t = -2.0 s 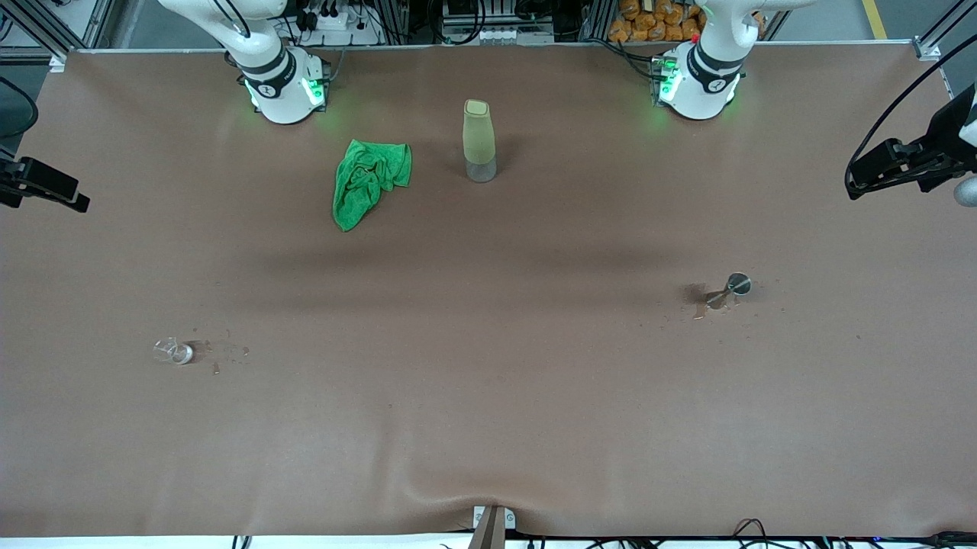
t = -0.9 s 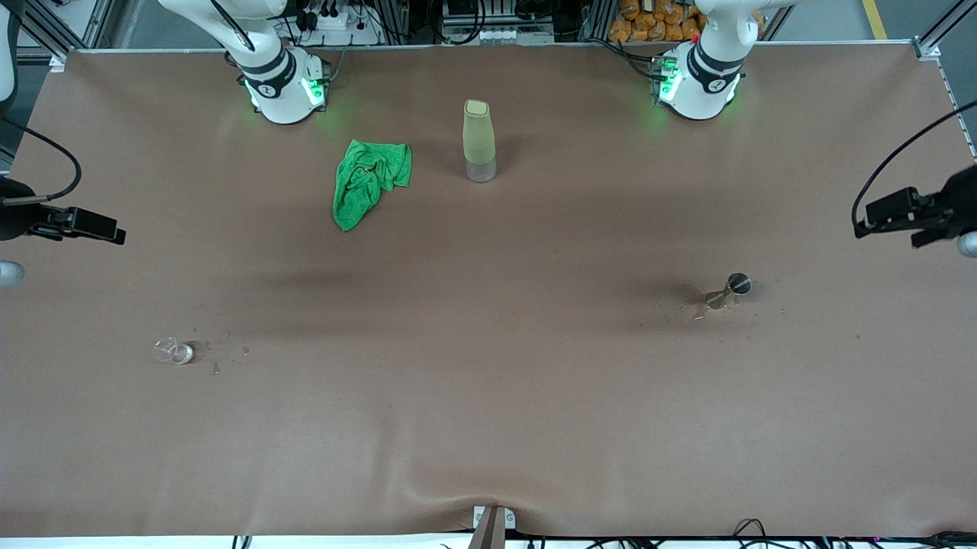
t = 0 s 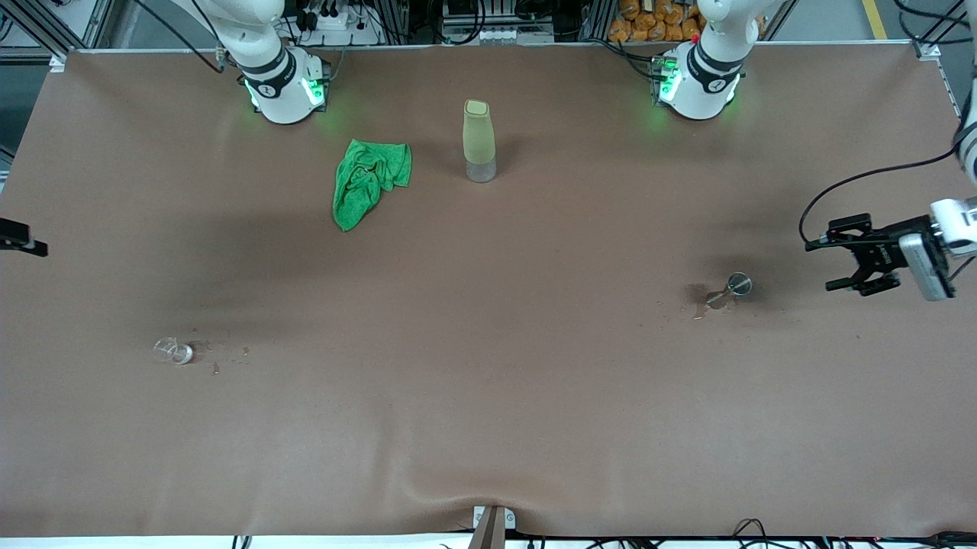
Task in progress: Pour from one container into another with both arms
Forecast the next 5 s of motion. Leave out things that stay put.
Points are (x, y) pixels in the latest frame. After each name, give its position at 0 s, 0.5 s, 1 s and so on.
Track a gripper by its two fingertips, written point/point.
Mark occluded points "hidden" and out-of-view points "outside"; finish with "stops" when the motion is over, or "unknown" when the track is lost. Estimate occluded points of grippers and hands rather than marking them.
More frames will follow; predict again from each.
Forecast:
steel jigger: (730, 290) (730, 290) (730, 290) (730, 290) (730, 290) (730, 290) (726, 290) (722, 290) (670, 304) (604, 322) (511, 319)
robot's left gripper: (805, 251)/(824, 287) (770, 260)/(781, 298) (755, 277)/(762, 303) (735, 286)/(742, 310) (726, 286)/(733, 308) (723, 288)/(728, 305) (719, 290)/(723, 302) (712, 289)/(714, 298) (678, 301)/(680, 310) (598, 323)/(599, 333) (505, 318)/(506, 328)
robot's right gripper: outside/(43, 251) (8, 291)/(41, 256) (32, 311)/(57, 267) (81, 332)/(102, 292) (101, 333)/(123, 295) (133, 351)/(156, 314) (137, 369)/(166, 334) (151, 376)/(180, 342) (165, 384)/(193, 349) (179, 382)/(204, 351) (194, 372)/(202, 363)

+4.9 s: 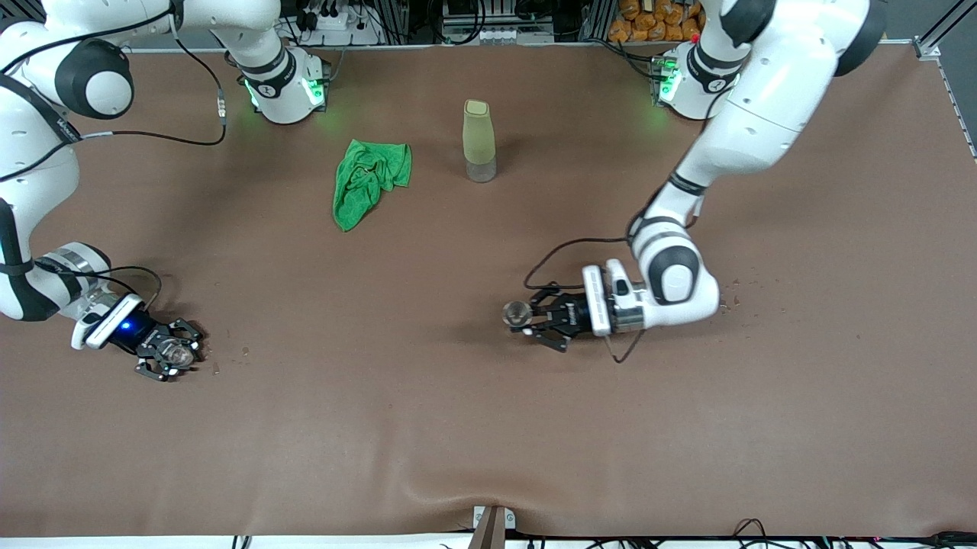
small clear glass: (177, 352) (179, 351) (194, 363) (221, 371) (286, 361) (384, 329) (445, 302) (457, 274) (445, 271) stops
steel jigger: (516, 319) (469, 320) (449, 326) (439, 329) (436, 330) (440, 335) (447, 339) (450, 343) (448, 339) (446, 332) (453, 332)
robot's left gripper: (512, 319)/(513, 329) (465, 322)/(467, 332) (445, 327)/(449, 337) (441, 328)/(445, 338) (437, 330)/(441, 340) (439, 337)/(443, 347) (442, 343)/(446, 353) (452, 354)/(456, 363) (444, 346)/(449, 355) (443, 337)/(447, 347) (449, 337)/(453, 347)
robot's right gripper: (193, 373)/(202, 362) (199, 368)/(203, 362) (215, 377)/(219, 371) (249, 385)/(252, 377) (321, 376)/(323, 367) (436, 326)/(436, 316) (487, 306)/(487, 297) (500, 265)/(501, 256) (490, 264)/(491, 256) stops

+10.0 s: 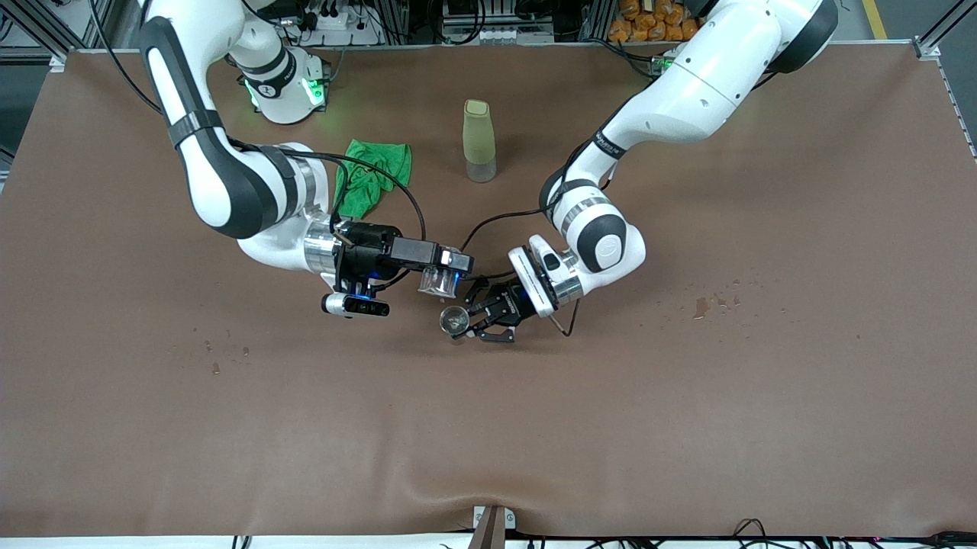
small clear glass: (440, 281) (436, 282) (350, 308) (264, 334) (191, 355) (184, 354) stops
steel jigger: (455, 325) (469, 332) (546, 319) (622, 305) (688, 293) (704, 289) (720, 284) (731, 281) stops
robot's left gripper: (449, 327)/(453, 337) (459, 335)/(464, 345) (511, 346)/(515, 356) (603, 323)/(606, 333) (684, 285)/(686, 295) (712, 275)/(714, 285) (719, 273)/(720, 282) (724, 278)/(725, 287) (720, 281)/(721, 289) (720, 271)/(722, 302) (750, 260)/(748, 300)
robot's right gripper: (486, 266)/(483, 264) (486, 266)/(482, 264) (452, 289)/(450, 284) (303, 331)/(301, 326) (228, 351)/(227, 345) (203, 347)/(204, 340) (206, 359)/(208, 352) (195, 366)/(199, 360) (185, 372)/(197, 352) (158, 381)/(181, 343) (106, 388)/(127, 346)

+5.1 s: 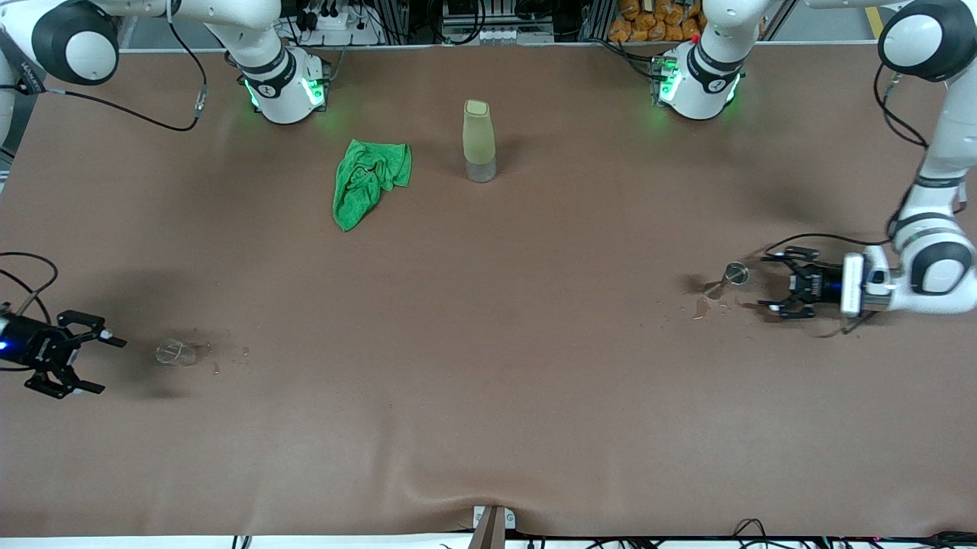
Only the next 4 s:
robot's left gripper: (765, 259)/(762, 299) (825, 258)/(823, 299) (834, 260)/(847, 299) (814, 248)/(852, 275) (827, 221)/(878, 230) (860, 212)/(920, 227) (846, 177)/(908, 178) (819, 189)/(880, 177) (820, 204)/(879, 188)
robot's right gripper: (103, 390)/(123, 348) (105, 400)/(134, 362) (44, 361)/(96, 327) (32, 269)/(89, 256) (45, 212)/(105, 212) (24, 197)/(86, 199) stops

